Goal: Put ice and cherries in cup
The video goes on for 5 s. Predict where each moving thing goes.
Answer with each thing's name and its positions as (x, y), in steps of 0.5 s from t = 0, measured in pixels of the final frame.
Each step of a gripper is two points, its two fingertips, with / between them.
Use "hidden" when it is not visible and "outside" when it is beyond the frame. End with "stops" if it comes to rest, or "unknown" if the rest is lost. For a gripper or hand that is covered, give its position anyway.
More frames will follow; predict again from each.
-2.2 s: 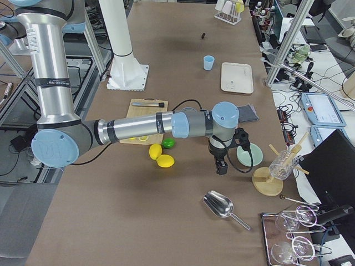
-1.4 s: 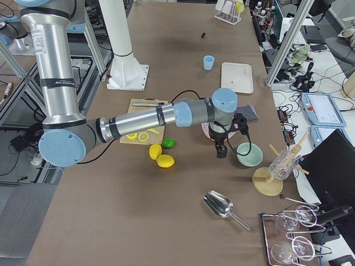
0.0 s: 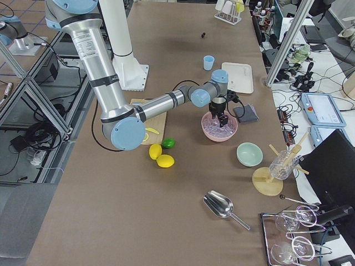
clear ice cube: (219, 127) (219, 128) (219, 122) (219, 106) (220, 89) (210, 67) hidden hidden hidden hidden hidden
robot's right gripper: (214, 119)/(221, 127) (214, 122)/(220, 128) (215, 124)/(218, 127) (218, 116)/(221, 118) (220, 89)/(221, 91) (209, 63)/(210, 65) (202, 55)/(202, 57) (202, 54)/(202, 56) (204, 54)/(205, 55) (202, 69)/(205, 73) (210, 99)/(219, 107)

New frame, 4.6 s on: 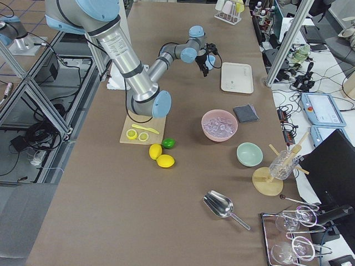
clear ice cube: (222, 127) (222, 127) (222, 127) (222, 127) (222, 127) (221, 117) (220, 99) (218, 86) (214, 74) (211, 62) hidden
robot's right gripper: (202, 71)/(206, 76) (211, 103)/(220, 110) (215, 119)/(224, 124) (216, 125)/(225, 129) (218, 125)/(224, 128) (221, 125)/(224, 126) (223, 104)/(226, 106) (208, 68)/(210, 69) (204, 55)/(205, 57) (207, 55)/(208, 57) (205, 57)/(208, 61)

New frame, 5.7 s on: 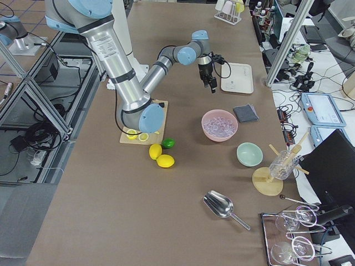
clear ice cube: (216, 127) (216, 127) (216, 127) (216, 127) (217, 122) (218, 114) (214, 94) (205, 63) (205, 60) (205, 56) (203, 56)
robot's right gripper: (207, 87)/(213, 92) (214, 113)/(221, 116) (216, 124)/(224, 126) (213, 126)/(221, 128) (212, 127)/(218, 129) (214, 124)/(217, 126) (220, 91)/(223, 92) (204, 61)/(206, 63) (200, 48)/(201, 50) (208, 51)/(209, 54) (206, 52)/(206, 54)

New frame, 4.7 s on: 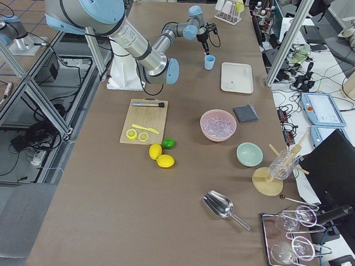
clear ice cube: (205, 54) (202, 58) (199, 61) stops
robot's right gripper: (207, 52)/(208, 54) (205, 51)/(206, 54) (206, 51)/(207, 52) (198, 51)/(200, 56) (195, 52)/(194, 59) (196, 54)/(193, 62) (198, 52)/(197, 60) (197, 56)/(197, 63) stops

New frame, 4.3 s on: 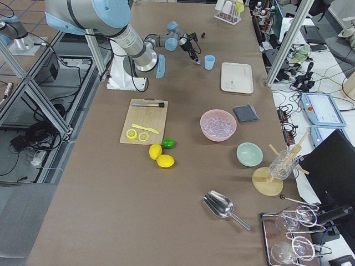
clear ice cube: (199, 62) (199, 62) (199, 62) (199, 60) (200, 53) (202, 46) (204, 47) (208, 51) (211, 55) hidden hidden
robot's left gripper: outside outside outside outside outside outside outside outside outside outside outside/(209, 1)
robot's right gripper: (197, 58)/(198, 61) (198, 58)/(198, 62) (198, 59)/(199, 63) (197, 60)/(198, 64) (197, 60)/(198, 62) (198, 47)/(199, 49) (211, 48)/(211, 50) (214, 53)/(214, 55) (210, 54)/(211, 56) (210, 51)/(211, 56) (209, 52)/(212, 61)

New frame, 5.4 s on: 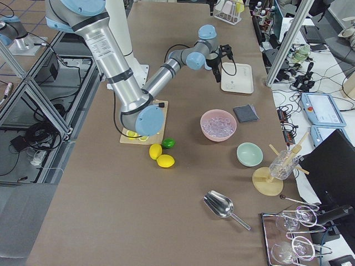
dark cherries: hidden (203, 35) (203, 35) (203, 35) (203, 35) (204, 35) (205, 35) (206, 35) (212, 42) (218, 48) (215, 52)
robot's left gripper: (211, 11)/(211, 16) (210, 23)/(209, 28) (209, 26)/(208, 31) (208, 27)/(207, 33) (205, 31)/(204, 36) (205, 33)/(204, 38) (205, 36)/(204, 37) (208, 34)/(208, 36) (222, 31)/(222, 33) (220, 46)/(221, 48) (213, 55)/(215, 57)
robot's right gripper: (214, 71)/(218, 82) (214, 116)/(221, 129) (202, 153)/(210, 170) (192, 165)/(198, 183) (193, 164)/(199, 182) (193, 163)/(200, 182) stops

